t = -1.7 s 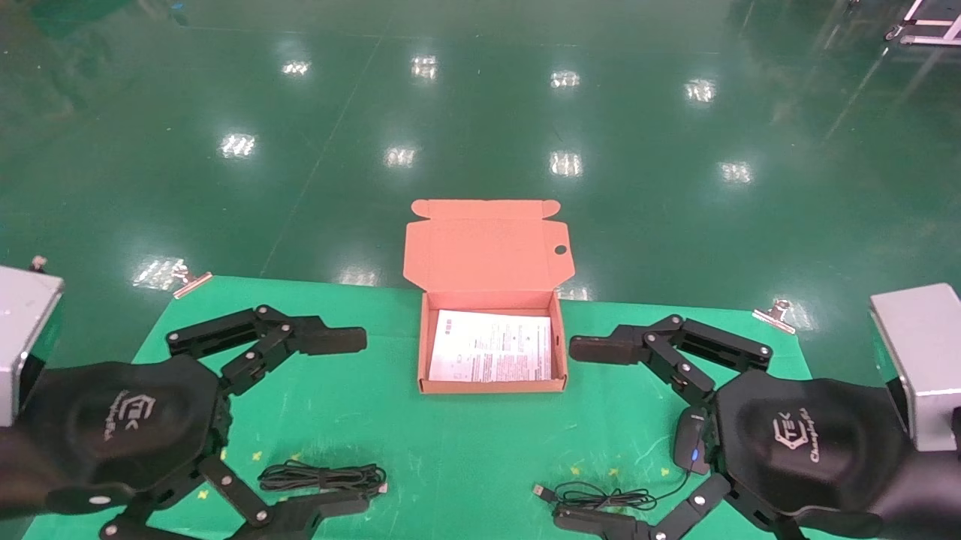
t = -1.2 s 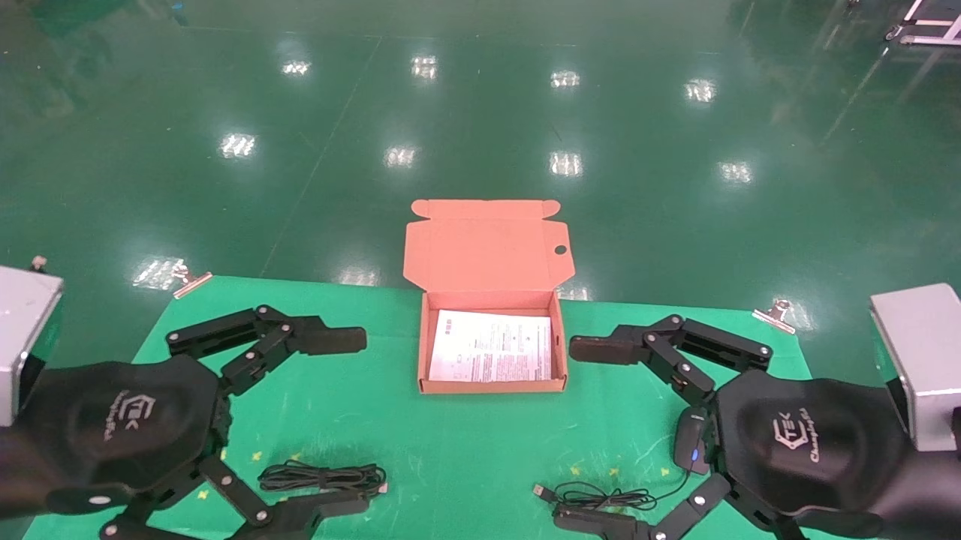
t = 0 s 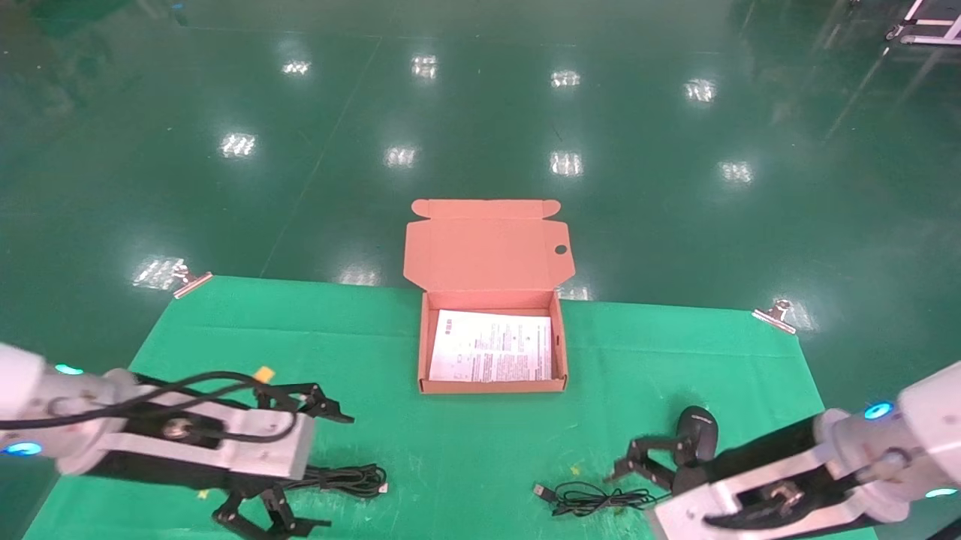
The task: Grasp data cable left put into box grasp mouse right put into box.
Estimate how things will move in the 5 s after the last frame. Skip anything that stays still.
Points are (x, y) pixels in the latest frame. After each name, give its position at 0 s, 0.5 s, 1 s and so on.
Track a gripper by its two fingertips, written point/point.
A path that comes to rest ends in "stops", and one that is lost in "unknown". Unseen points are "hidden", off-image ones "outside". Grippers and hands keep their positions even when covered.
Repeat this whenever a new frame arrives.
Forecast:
black coiled data cable: (323, 478) (323, 478) (323, 478) (323, 478) (323, 478) (325, 473) (326, 443) (327, 376) (327, 310) (340, 257) (362, 212)
black wired mouse: (695, 440) (695, 440) (695, 440) (695, 440) (695, 440) (695, 440) (683, 413) (651, 347) (619, 281) (582, 239) (541, 212)
robot's left gripper: (327, 529)/(349, 446) (315, 522)/(334, 454) (328, 522)/(333, 459) (319, 506)/(321, 448) (315, 498)/(318, 443) (320, 491)/(321, 451) (323, 479)/(323, 463) (320, 450)/(320, 443) (311, 344)/(311, 337) (355, 241)/(355, 233) (352, 223)/(351, 215)
robot's right gripper: outside/(611, 497) outside/(634, 500) outside/(619, 483) outside/(612, 479) outside/(617, 484) (634, 535)/(617, 489) (627, 522)/(618, 501) (631, 460)/(629, 454) (650, 279)/(649, 274) (581, 154)/(580, 149) (541, 157)/(540, 152)

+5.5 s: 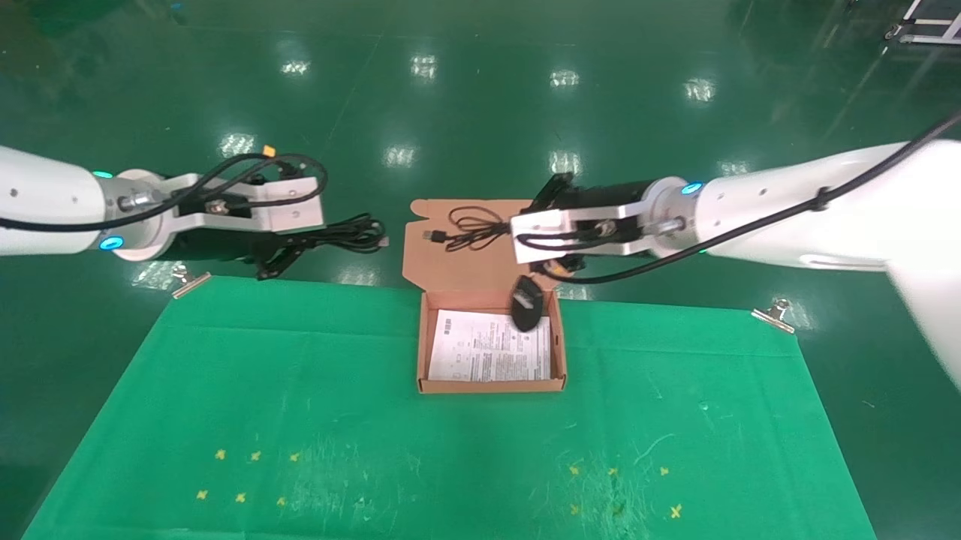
black coiled data cable: (320, 237) (294, 240) (284, 241) (284, 241) (339, 264) (447, 310) (498, 322) (499, 331) (492, 342) stops
black wired mouse: (527, 303) (476, 338) (459, 359) (458, 365) (464, 367) stops
robot's left gripper: (299, 249)/(298, 242) (270, 253)/(269, 246) (270, 253)/(269, 246) (270, 253)/(269, 246) (331, 275)/(330, 268) (437, 314)/(436, 308) (485, 327)/(485, 320) (488, 323)/(488, 313) (472, 242)/(470, 215) (450, 268)/(441, 221) (447, 334)/(427, 279)
robot's right gripper: (510, 230)/(510, 225) (454, 273)/(453, 268) (467, 311)/(467, 307) (474, 320)/(474, 315) (497, 307)/(498, 290) (583, 281)/(588, 241) (625, 280)/(634, 222) (627, 280)/(635, 218) (615, 201)/(626, 133) (599, 222)/(612, 153) (567, 296)/(586, 228)

